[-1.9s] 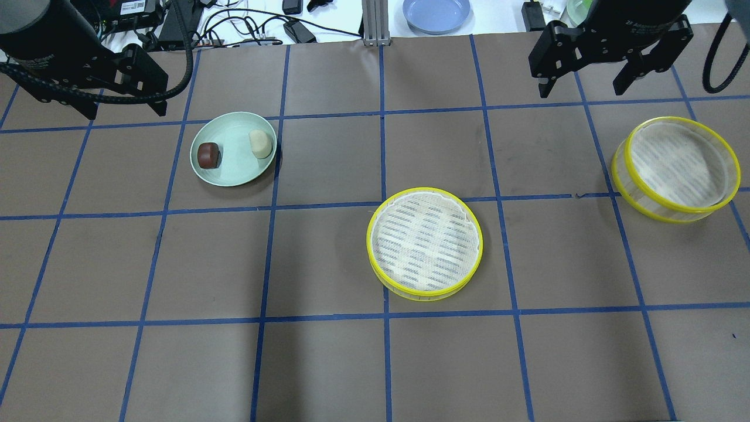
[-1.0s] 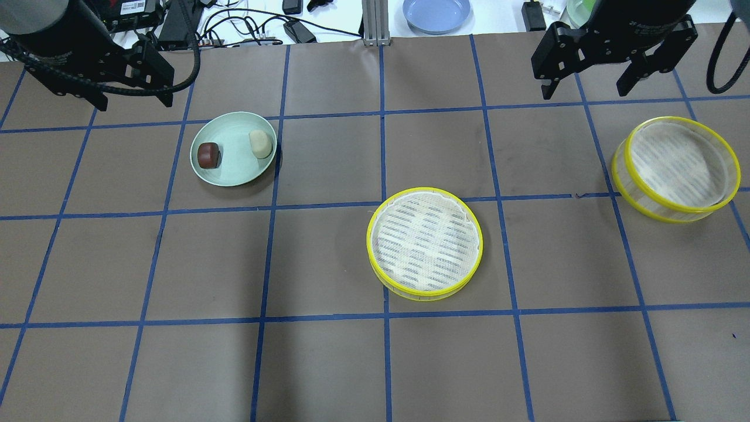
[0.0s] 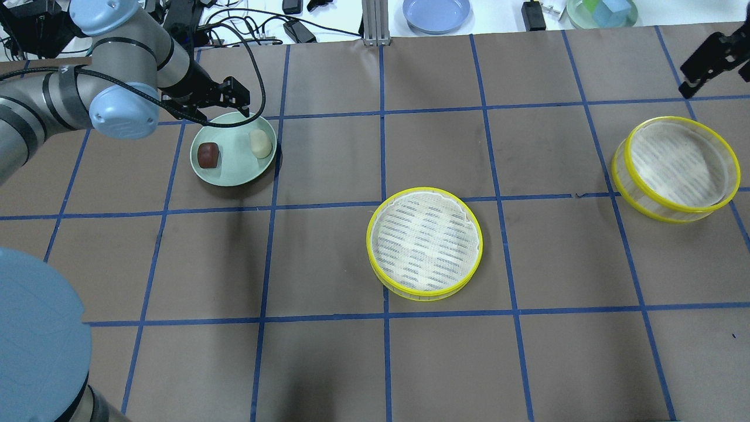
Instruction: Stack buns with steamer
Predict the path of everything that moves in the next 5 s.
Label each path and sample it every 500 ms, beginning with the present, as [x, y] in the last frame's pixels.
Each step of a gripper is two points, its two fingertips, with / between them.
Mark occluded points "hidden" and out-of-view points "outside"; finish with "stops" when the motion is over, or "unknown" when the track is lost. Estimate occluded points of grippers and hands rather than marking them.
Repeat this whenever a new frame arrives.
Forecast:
white bun: [260, 143] [260, 143] [260, 143] [262, 141] [267, 122] [327, 115] [393, 184] [401, 226] [400, 236] stops
yellow-rimmed steamer basket: [676, 169] [676, 169] [676, 169] [678, 169] [684, 171] [704, 154] [683, 138] [660, 143] [640, 150] [616, 158] [534, 176]
robot's left gripper: [207, 122]/[246, 114] [229, 143]/[261, 133] [243, 150]/[262, 143] [252, 145]/[253, 145] [248, 119]/[250, 118] [322, 117]/[323, 116] [393, 185]/[394, 185] [399, 227]/[401, 227] [370, 214]/[405, 208] [261, 153]/[306, 149] [191, 128]/[234, 134]
robot's right gripper: [684, 93]/[740, 78] [714, 117]/outside [719, 140]/outside [712, 157]/[742, 149] [725, 160]/[729, 159] outside outside [735, 132]/[742, 132] [710, 140]/[716, 140] [699, 145]/[704, 145] [593, 164]/[598, 164]

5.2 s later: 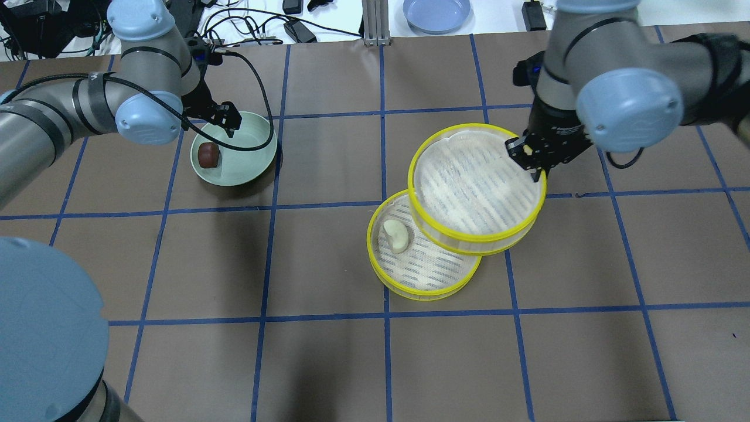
brown bun: [209, 155] [209, 155] [208, 157] [205, 144] [229, 125] [268, 121] [313, 131] [362, 150] [412, 185] [456, 209] [462, 209]
yellow-rimmed steamer basket: [477, 189] [429, 214] [424, 220] [425, 229] stops
robot's left gripper: [189, 129]/[230, 135] [194, 146]/[229, 153] [205, 157]/[223, 161] [208, 145]/[215, 146] [232, 123]/[240, 122] [269, 121]/[275, 119] [313, 130]/[318, 126] [364, 151]/[370, 147] [383, 191]/[409, 172] [379, 196]/[422, 164] [323, 146]/[370, 121]
robot's right gripper: [534, 179]/[538, 178] [484, 202]/[488, 201] [479, 204]/[483, 202] [478, 208]/[482, 206] [478, 205]/[482, 204] [479, 211]/[485, 208] [470, 203]/[499, 194] [484, 150]/[537, 137] [536, 117]/[604, 108] [532, 110]/[602, 108] [531, 108]/[601, 108]

